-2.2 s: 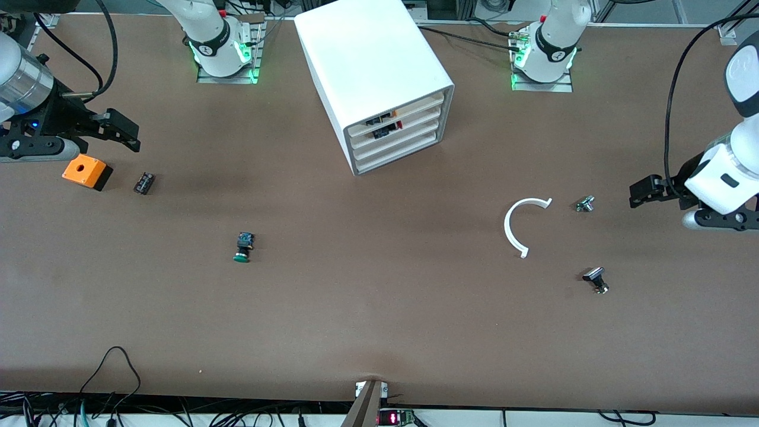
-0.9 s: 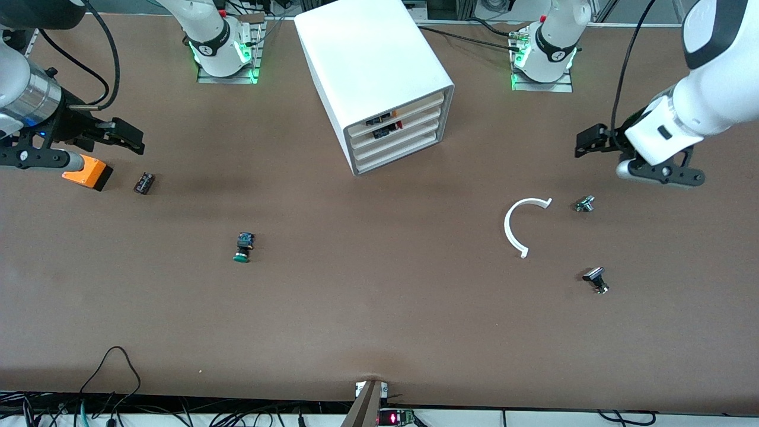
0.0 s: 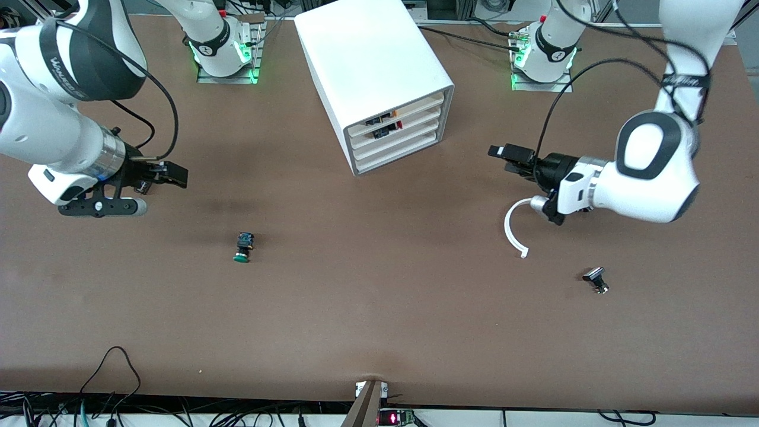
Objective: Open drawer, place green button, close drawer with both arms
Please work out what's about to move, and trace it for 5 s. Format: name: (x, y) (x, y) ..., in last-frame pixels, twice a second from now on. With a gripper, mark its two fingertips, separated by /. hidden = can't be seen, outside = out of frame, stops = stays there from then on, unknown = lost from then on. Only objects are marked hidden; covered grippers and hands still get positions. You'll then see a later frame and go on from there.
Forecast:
green push button: (244, 247) (244, 247) (244, 247) (244, 247) (244, 247) (246, 248) (248, 250) (252, 243) (273, 222) (314, 205) (360, 192)
white drawer: (388, 130) (388, 130) (388, 130) (388, 130) (388, 130) (388, 130) (388, 130) (395, 140) (407, 156) stops
robot's left gripper: (489, 151)/(503, 166) (469, 149)/(472, 161) (445, 146)/(450, 159) (430, 133)/(430, 148) (422, 129)/(423, 139) (417, 130)/(417, 135) (417, 131)/(417, 134) (430, 151)/(430, 153) (440, 168)/(440, 170) (456, 177)/(458, 182) (477, 179)/(482, 185)
robot's right gripper: (142, 185)/(183, 184) (167, 210)/(205, 209) (197, 229)/(232, 227) (217, 238)/(249, 236) (224, 239)/(254, 238) (235, 240)/(250, 240) (240, 243)/(253, 243) (246, 234)/(260, 236) (268, 207)/(283, 212) (315, 184)/(330, 191) (365, 178)/(377, 188)

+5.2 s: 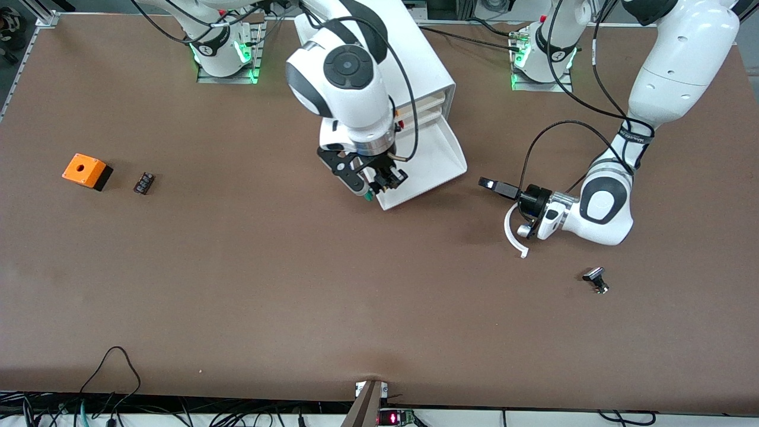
green push button: (377, 187) (407, 182) (414, 185) (415, 185) (416, 185) (416, 185) (416, 185) (411, 179) (401, 161) (397, 152) (395, 146)
white drawer: (410, 160) (410, 160) (410, 160) (410, 160) (410, 160) (410, 160) (410, 160) (406, 155) (396, 140) (392, 135) (390, 133)
robot's left gripper: (479, 181)/(485, 184) (495, 187)/(509, 182) (511, 196)/(535, 184) (518, 218)/(546, 202) (523, 223)/(551, 207) (504, 225)/(531, 208) (451, 216)/(478, 202) (424, 194)/(452, 184) (409, 174)/(437, 166) (393, 156)/(422, 148) (392, 153)/(421, 146)
robot's right gripper: (382, 175)/(393, 186) (410, 173)/(419, 184) (419, 177)/(426, 188) (421, 177)/(427, 188) (417, 176)/(428, 199) (397, 185)/(413, 213) (330, 208)/(350, 240) (267, 214)/(299, 237) (177, 208)/(215, 221) (136, 183)/(178, 187) (108, 166)/(152, 169)

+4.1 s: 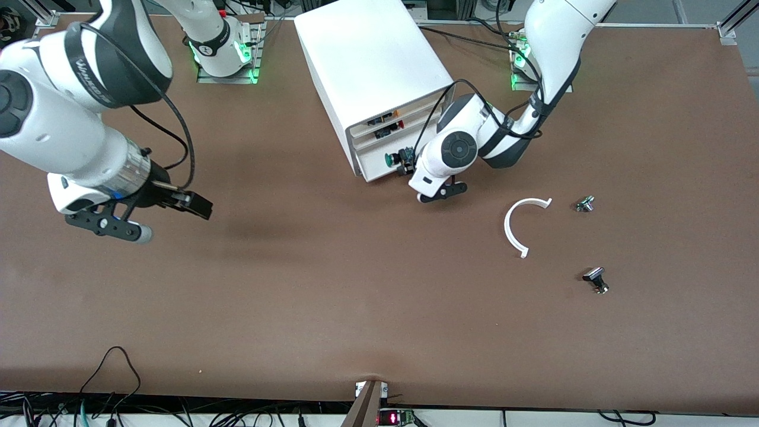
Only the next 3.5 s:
green push button: (400, 158) (397, 151) (394, 145) stops
robot's left gripper: (406, 171)/(435, 163) (392, 154)/(421, 147) (392, 153)/(421, 146) (427, 188)/(455, 176) (516, 213)/(552, 205) (565, 199)/(607, 201) (590, 157)/(636, 168) (620, 157)/(668, 166)
robot's right gripper: (168, 204)/(208, 216) (130, 179)/(172, 183) (106, 165)/(150, 169) (97, 155)/(141, 160) (85, 152)/(129, 158) (90, 152)/(134, 157) (89, 150)/(133, 154) (80, 151)/(127, 153)

